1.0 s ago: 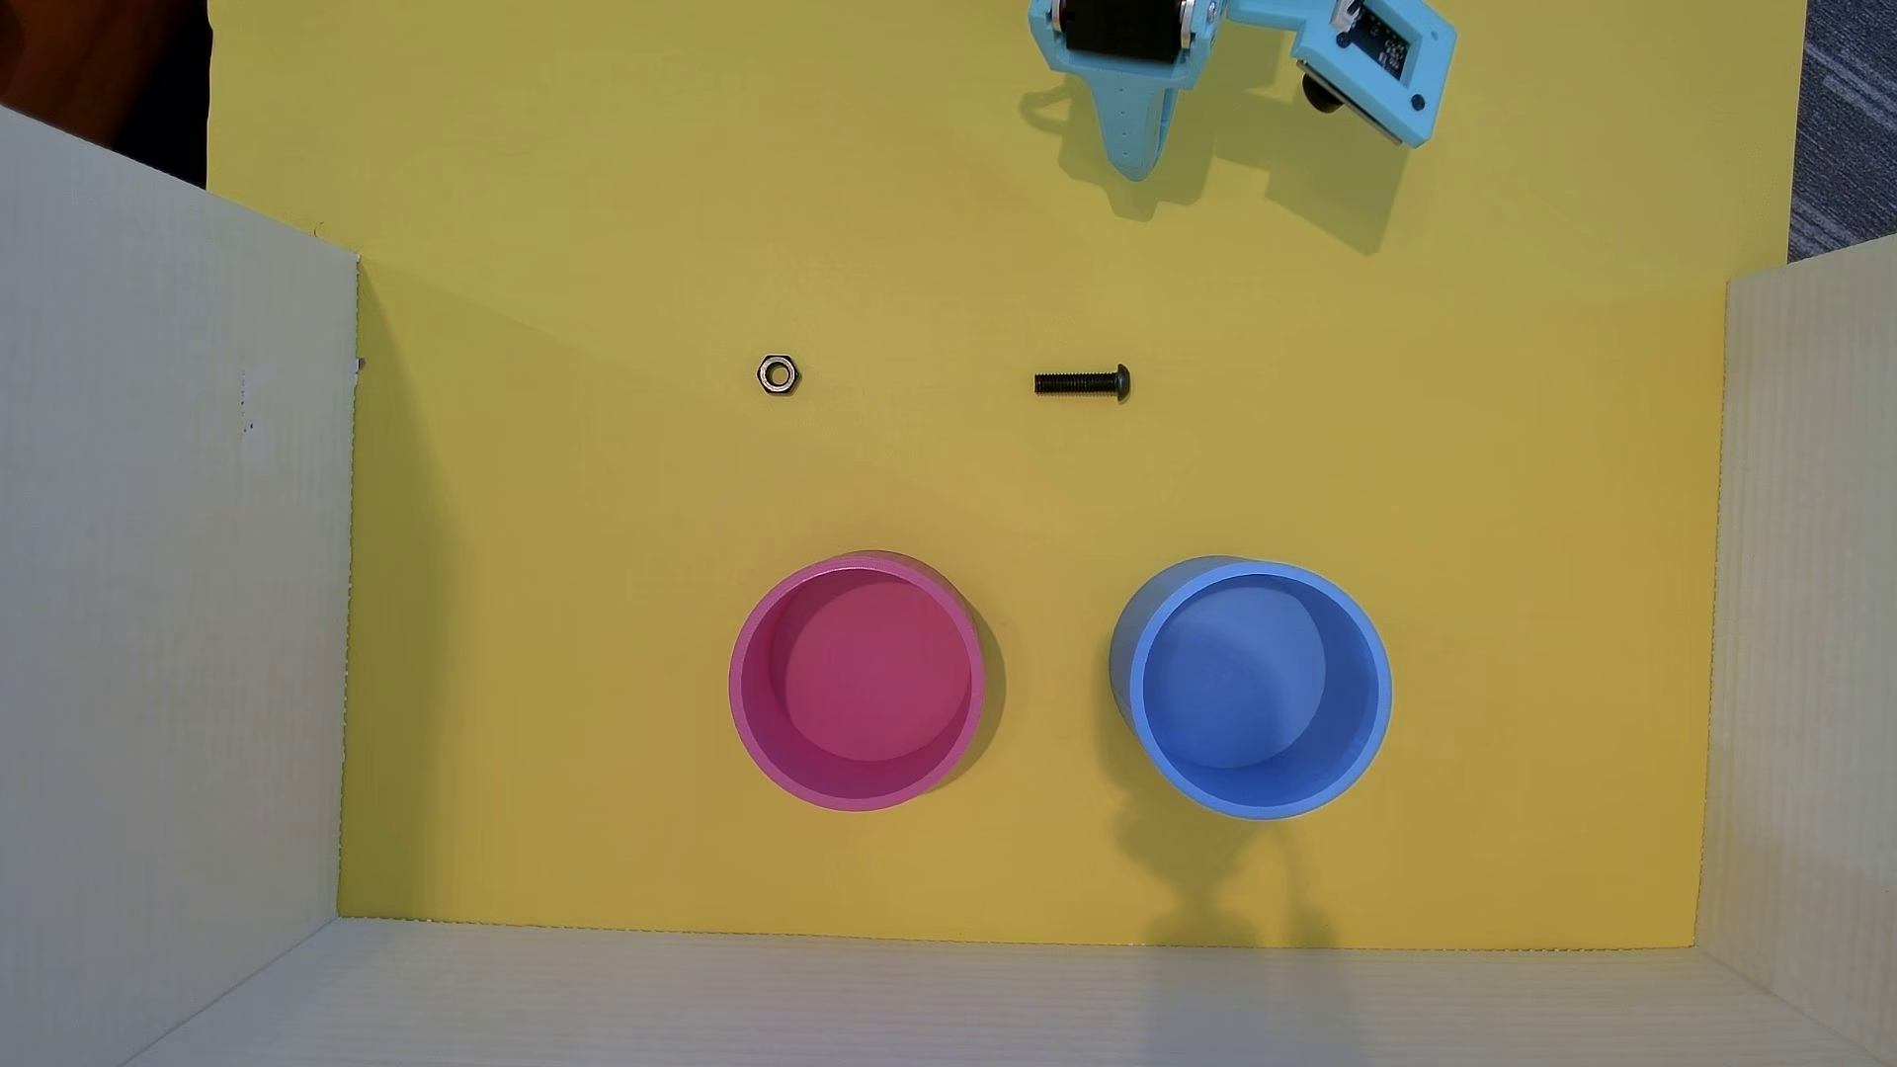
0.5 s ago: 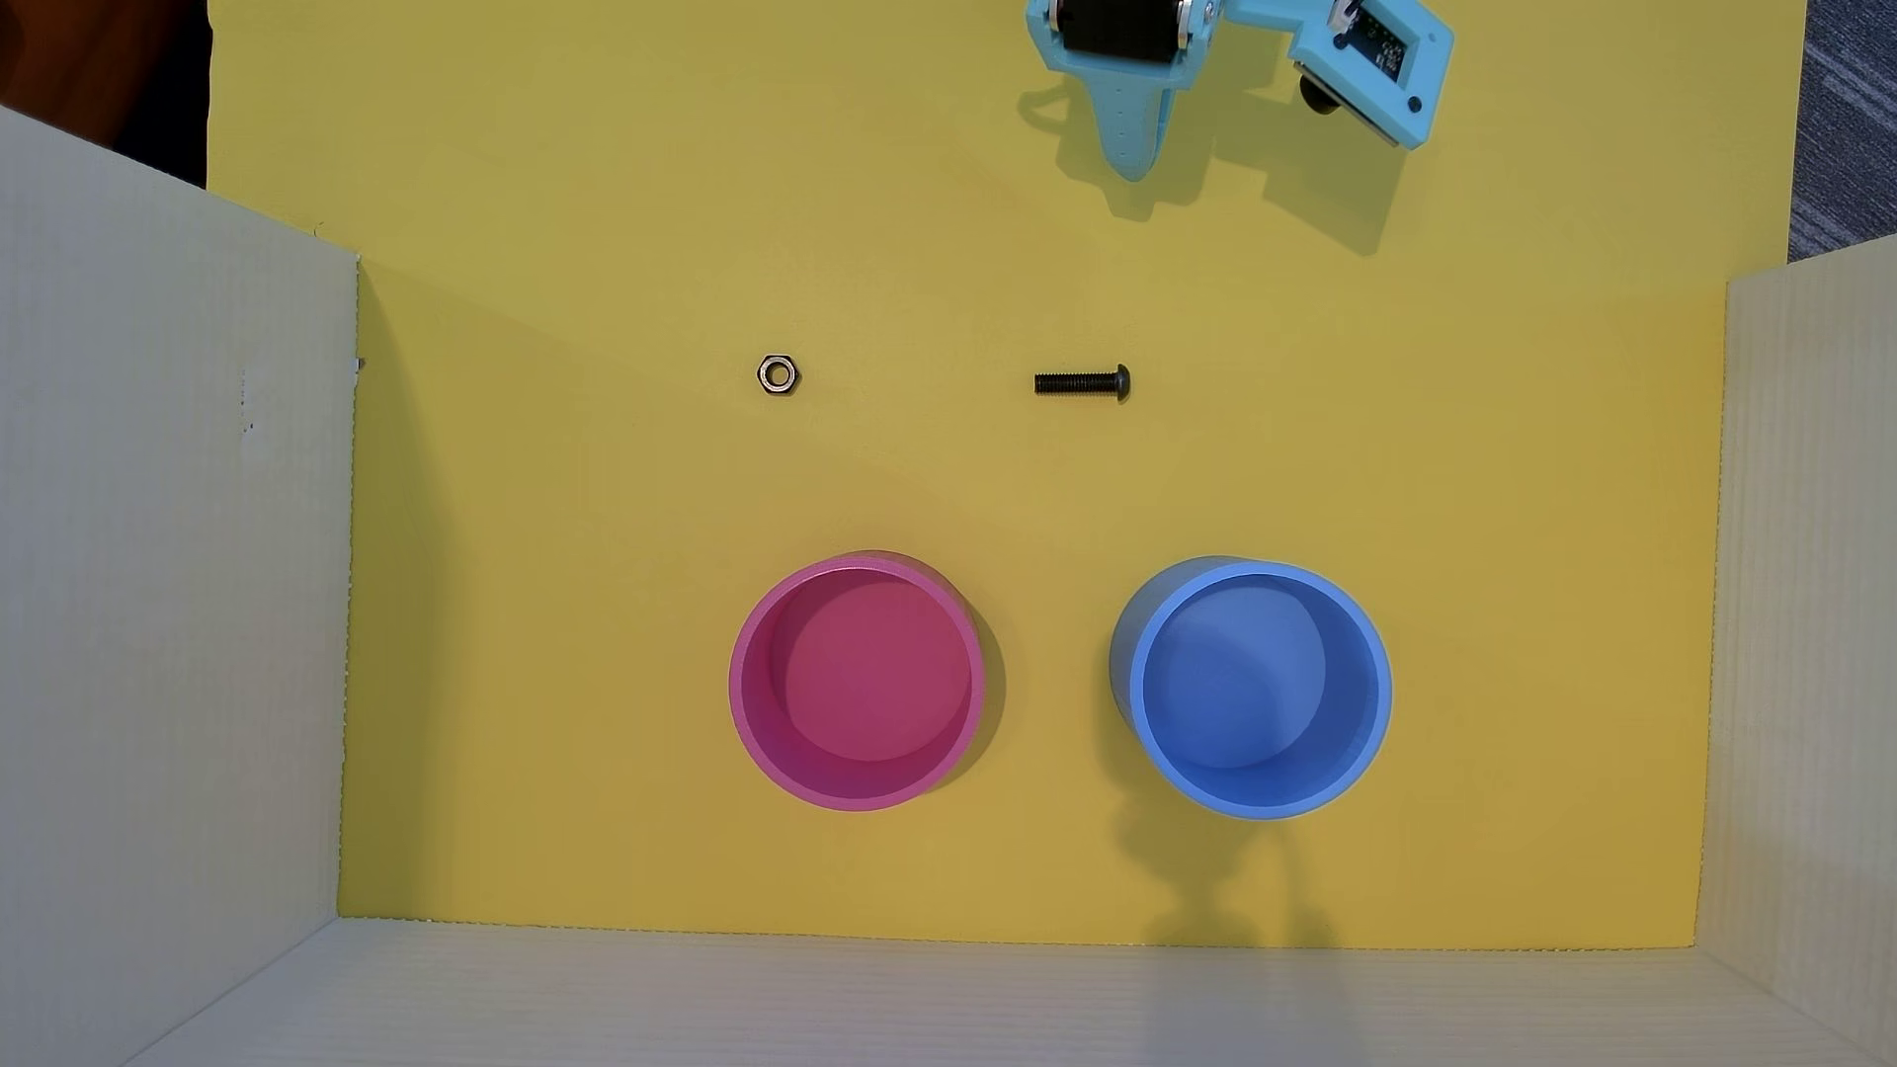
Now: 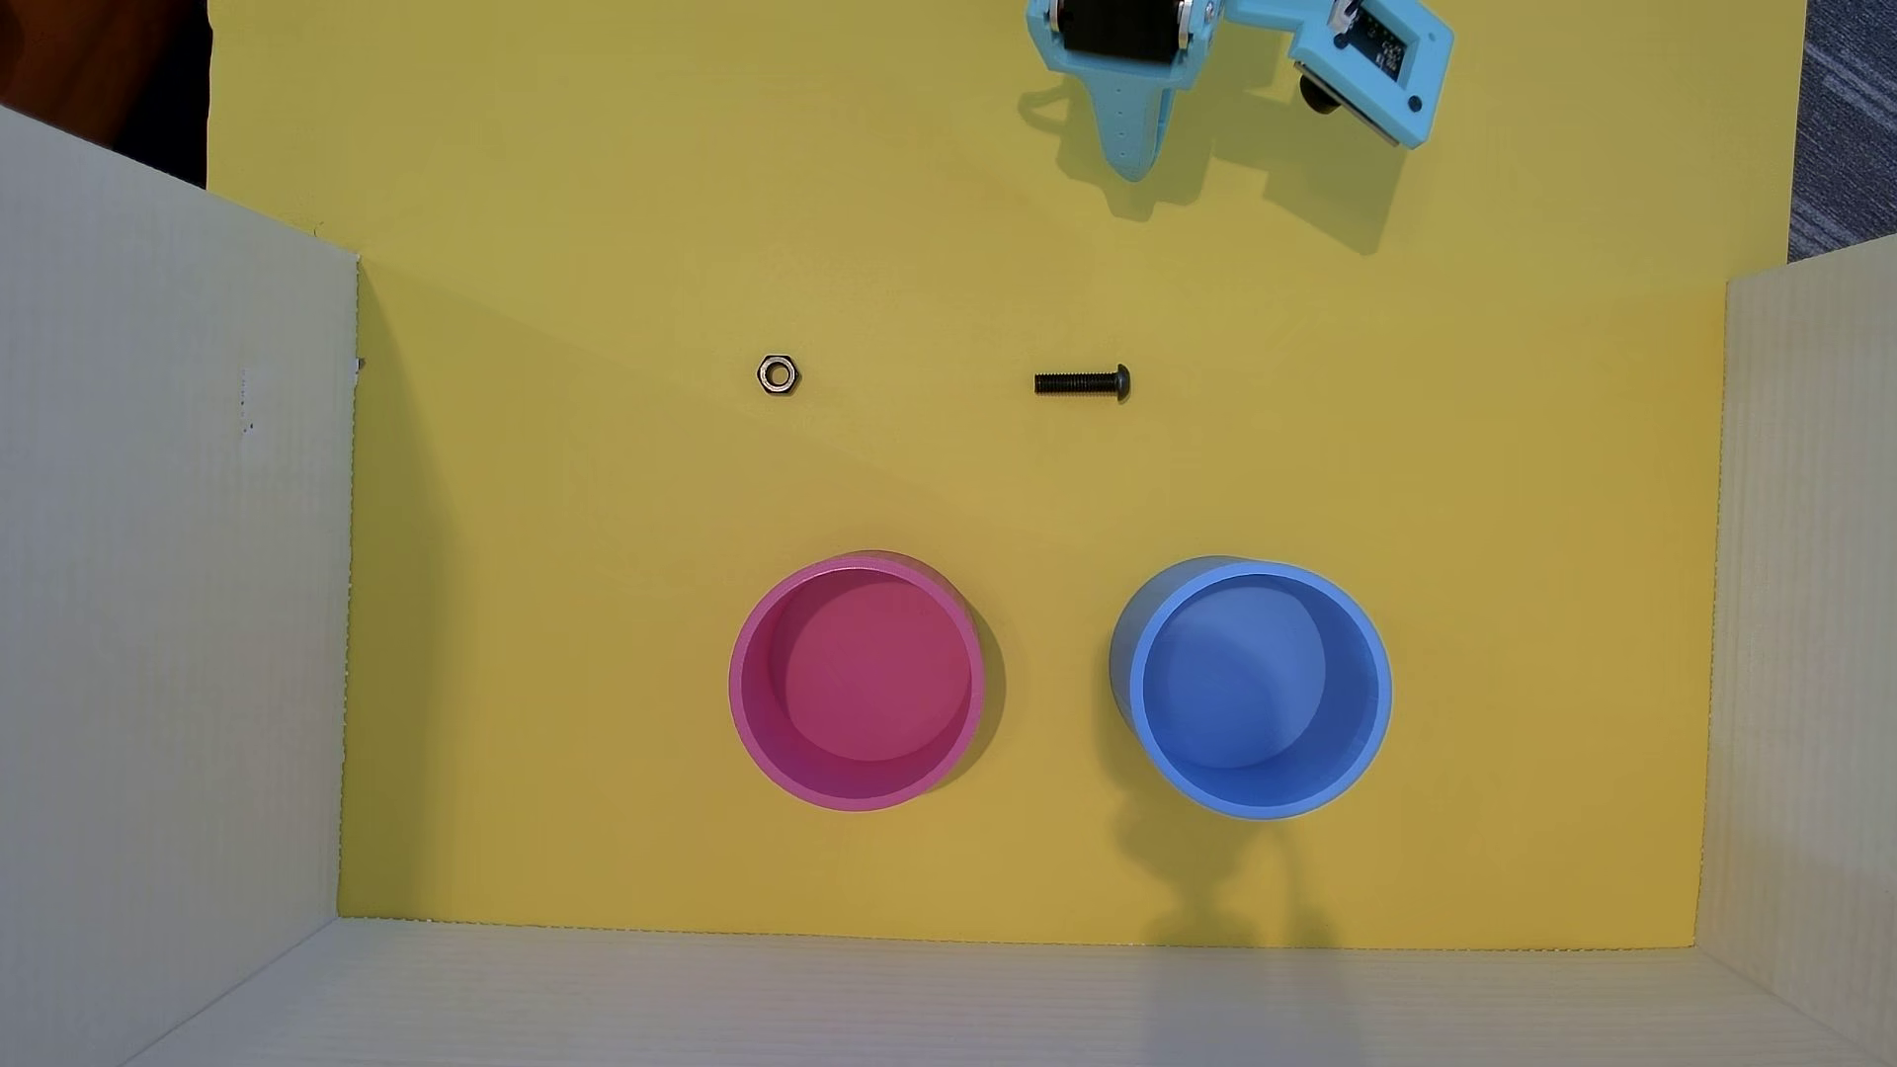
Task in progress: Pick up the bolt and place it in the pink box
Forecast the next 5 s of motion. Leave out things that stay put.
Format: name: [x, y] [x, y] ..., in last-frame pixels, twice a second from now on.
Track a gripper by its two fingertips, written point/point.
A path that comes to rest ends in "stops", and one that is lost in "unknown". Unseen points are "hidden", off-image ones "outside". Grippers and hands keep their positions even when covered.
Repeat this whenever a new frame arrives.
gripper: [1105, 136]/[1104, 137] [949, 182]/[949, 183] [802, 208]/[801, 209] [964, 198]/[964, 200] [1021, 258]/[1021, 260] [1055, 292]/[1061, 331] [1073, 336]/[1076, 374] [1064, 339]/[1066, 375] [1061, 353]/[1061, 361] [1010, 397]/[1010, 405] [939, 631]/[938, 640]

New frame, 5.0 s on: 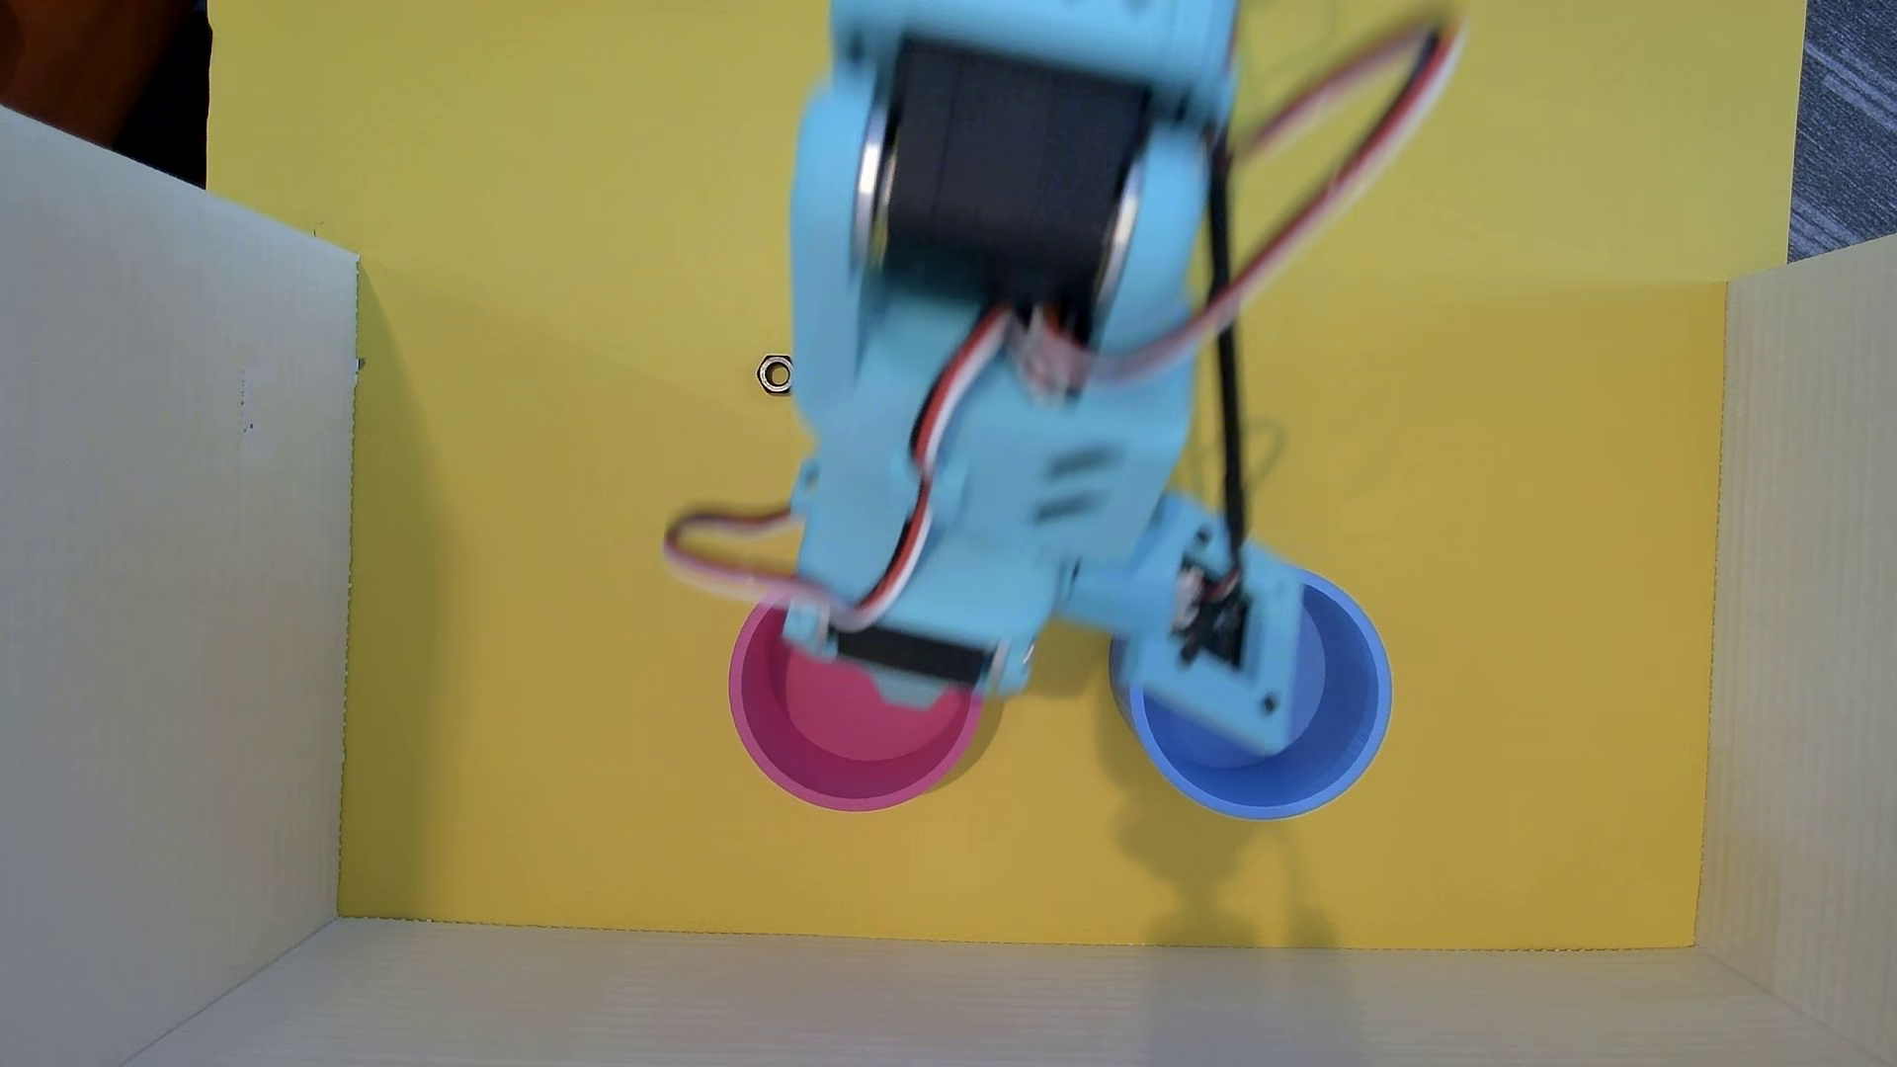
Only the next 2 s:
black bolt: hidden hidden [803, 691] [877, 703] [857, 686]
gripper: [939, 631]/[938, 640] [851, 648]/[841, 694] [924, 510]/[924, 513] [984, 324]/[983, 325] [1126, 261]/[1126, 262]

